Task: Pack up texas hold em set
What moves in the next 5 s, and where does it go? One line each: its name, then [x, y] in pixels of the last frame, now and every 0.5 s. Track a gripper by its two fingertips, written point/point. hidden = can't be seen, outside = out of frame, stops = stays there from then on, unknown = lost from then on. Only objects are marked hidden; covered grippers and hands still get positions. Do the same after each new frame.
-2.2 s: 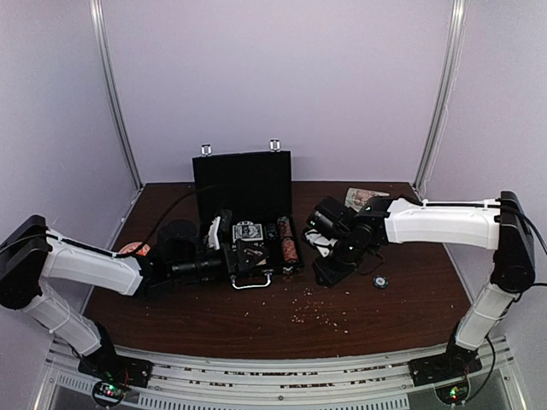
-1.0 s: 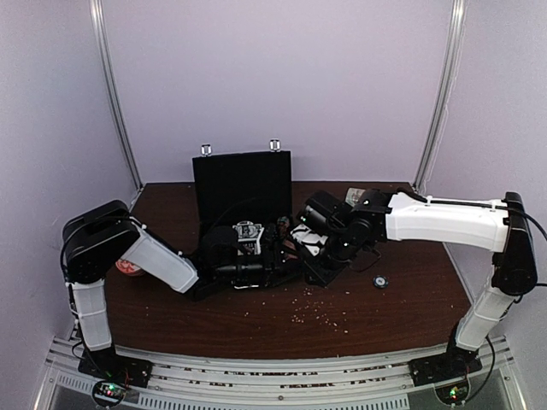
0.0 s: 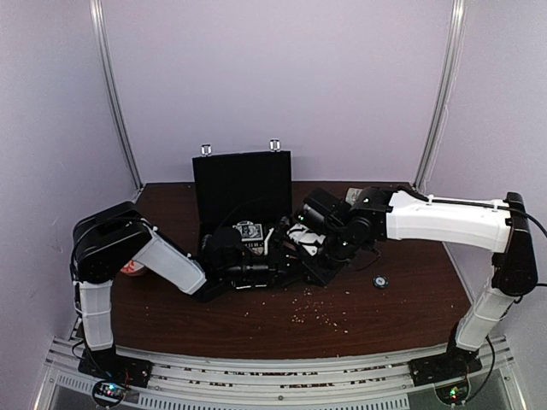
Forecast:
green and white poker chip: hidden hidden hidden hidden hidden hidden hidden hidden hidden [270, 208] [271, 222]
left gripper: [311, 263]/[309, 273] [312, 264]/[309, 273] [312, 265]/[309, 273] [312, 266]/[310, 272] [311, 269]/[310, 272] [312, 269]/[311, 272] [312, 269]/[311, 272] [310, 268]/[309, 271] [296, 245]/[294, 249] [280, 218]/[277, 222] [273, 220]/[269, 224]
right gripper: [305, 276]/[309, 279] [306, 277]/[310, 280] [306, 277]/[310, 280] [305, 277]/[310, 281] [302, 277]/[310, 284] [301, 276]/[312, 286] [300, 276]/[312, 286] [299, 275]/[313, 288] [310, 258]/[328, 276] [322, 236]/[345, 261] [331, 229]/[356, 260]

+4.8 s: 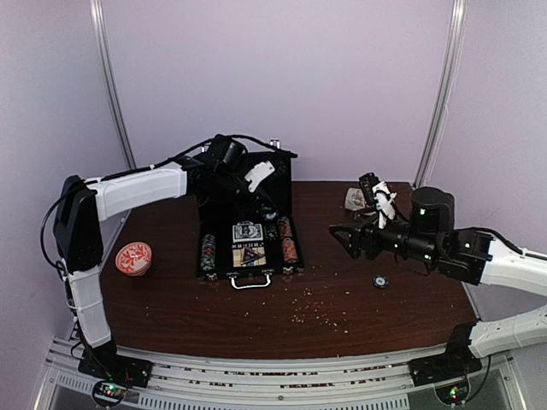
green and white poker chip: [270, 215] [272, 233] [274, 240] stops
left gripper: [273, 213]/[268, 217] [273, 230]/[269, 234] [276, 237]/[271, 240] [276, 238]/[271, 240] [276, 238]/[270, 241] [276, 238]/[267, 241] [276, 238]/[265, 242] [268, 230]/[254, 236] [243, 219]/[232, 233] [223, 215]/[213, 235] [222, 220]/[211, 241]
right gripper: [329, 228]/[355, 258] [333, 231]/[358, 262] [334, 231]/[358, 264] [333, 232]/[357, 264] [333, 233]/[357, 264] [332, 233]/[357, 265] [332, 234]/[357, 265] [336, 231]/[359, 262] [354, 237]/[367, 260] [370, 256]/[374, 273] [370, 275]/[374, 288]

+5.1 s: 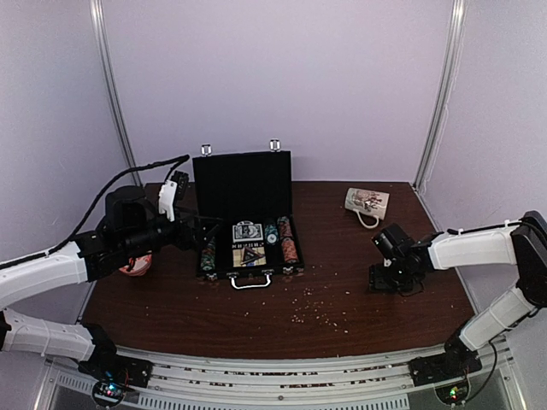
green and white poker chip: hidden hidden hidden hidden hidden hidden hidden hidden [290, 242] [278, 231] [274, 235]
left gripper: [222, 221]/[211, 242] [222, 221]/[211, 242] [223, 223]/[212, 244] [225, 227]/[214, 248] [241, 240]/[229, 258] [269, 230]/[265, 246] [287, 241]/[283, 254] [290, 247]/[288, 251] [290, 238]/[287, 242] [279, 228]/[275, 233] [276, 232]/[271, 236]
right gripper: [370, 278]/[373, 290] [373, 278]/[375, 288] [362, 283]/[366, 293] [348, 286]/[352, 295] [317, 276]/[322, 281] [297, 269]/[302, 273] [289, 261]/[294, 266] [287, 257]/[296, 268] [290, 249]/[308, 270] [308, 244]/[330, 268] [310, 241]/[334, 266]

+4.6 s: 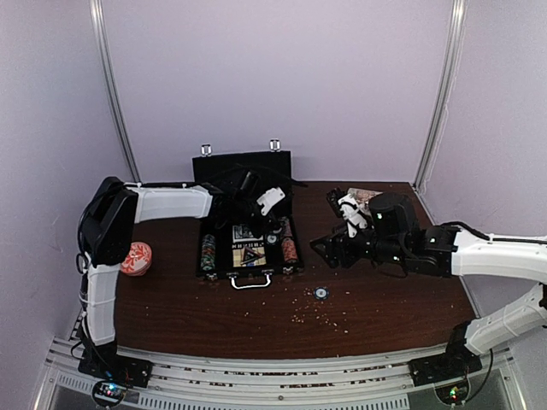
blue and white poker chip: [320, 293] [320, 293] [320, 293] [320, 293] [320, 293] [317, 297] [313, 308] [308, 327] [297, 342] [293, 349] [291, 352]
left gripper: [278, 227]/[273, 231] [276, 233]/[271, 237] [264, 224]/[256, 230] [245, 205]/[234, 217] [225, 187]/[212, 204] [208, 196]/[196, 217] [199, 192]/[189, 214] stops
right gripper: [310, 243]/[332, 267] [310, 241]/[334, 265] [311, 248]/[333, 270] [315, 263]/[330, 279] [318, 277]/[328, 288] [312, 293]/[321, 301] [307, 304]/[317, 312] [303, 324]/[313, 332] [292, 339]/[303, 347] [291, 342]/[305, 353] [294, 342]/[312, 355]

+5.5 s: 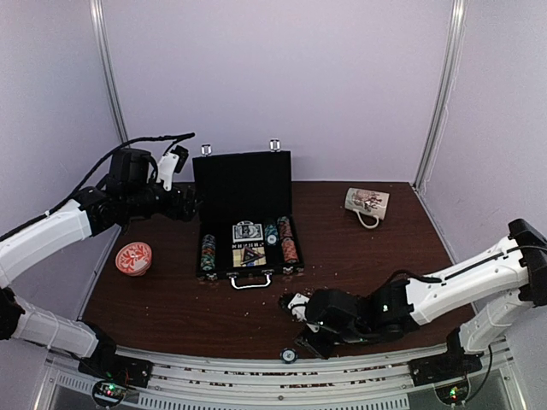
right gripper: [296, 342]/[319, 357] [286, 349]/[299, 365] [285, 352]/[295, 363] [281, 352]/[291, 359] [280, 353]/[286, 357] [279, 353]/[285, 356] [287, 309]/[291, 313] [274, 264]/[279, 267] [269, 249]/[273, 253] [268, 250]/[273, 254] [266, 245]/[276, 254]

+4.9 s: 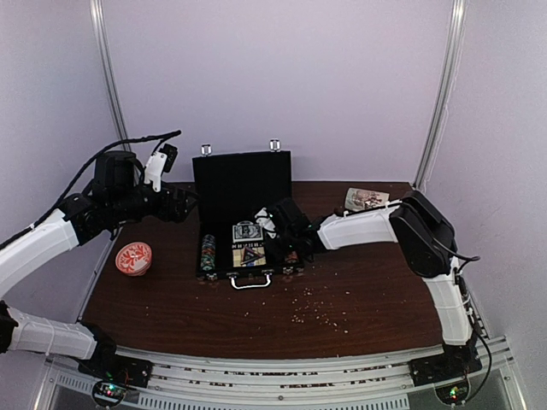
black poker case: [247, 219] [247, 219] [247, 219] [247, 219] [247, 227] [249, 245] stops
left gripper: [198, 196]/[184, 219] [198, 196]/[184, 219] [205, 163]/[199, 173] [213, 150]/[211, 155] [207, 175]/[205, 181] [174, 185]/[175, 189] [196, 191]/[193, 196] [219, 196]/[214, 202] [243, 202]/[234, 208] [242, 208]/[232, 214] [239, 213]/[227, 219]
right gripper: [266, 246]/[275, 255] [267, 238]/[279, 250] [295, 205]/[311, 230] [341, 189]/[359, 225] [344, 211]/[365, 245] [330, 237]/[351, 265] [319, 249]/[335, 274] [308, 261]/[320, 282] [296, 274]/[304, 290] [293, 270]/[300, 288] [296, 263]/[301, 282]

